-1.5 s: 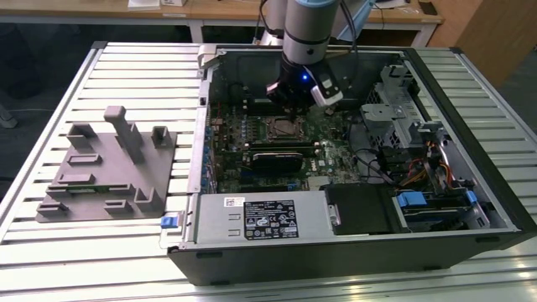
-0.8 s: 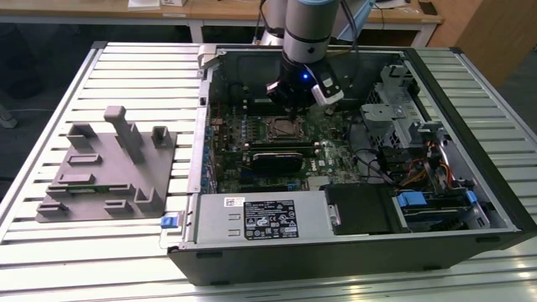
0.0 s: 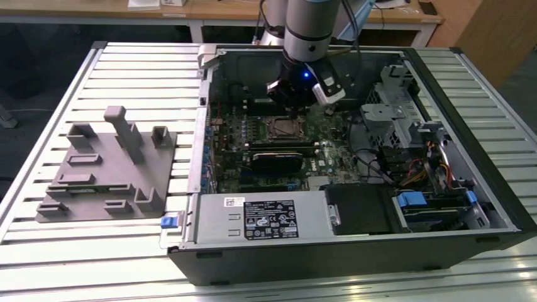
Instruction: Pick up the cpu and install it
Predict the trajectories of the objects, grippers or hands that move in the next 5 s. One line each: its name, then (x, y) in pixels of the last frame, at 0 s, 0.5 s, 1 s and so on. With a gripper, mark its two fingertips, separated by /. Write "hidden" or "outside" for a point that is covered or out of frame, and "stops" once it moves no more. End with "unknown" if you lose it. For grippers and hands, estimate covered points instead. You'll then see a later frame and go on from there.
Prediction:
gripper: (293, 118)/(292, 118) (293, 120)/(293, 120) (293, 121)/(293, 121) (293, 120)/(293, 120) (294, 116)/(293, 116) (294, 119)/(294, 119) (294, 122)/(294, 122) (292, 123)/(292, 123) (293, 126)/(293, 126) stops

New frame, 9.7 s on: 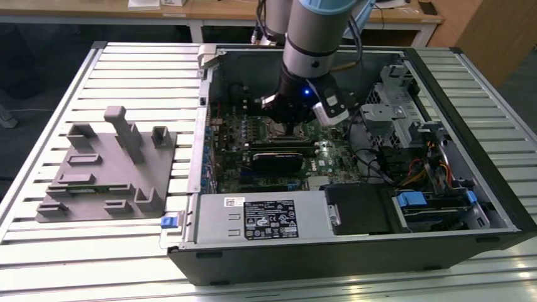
gripper: (288, 134)/(288, 134) (287, 135)/(287, 135) (286, 136)/(286, 136) (286, 137)/(286, 137) (286, 138)/(285, 138) (285, 138)/(285, 138) (284, 139)/(284, 139) (281, 139)/(281, 139) (277, 139)/(277, 139) stops

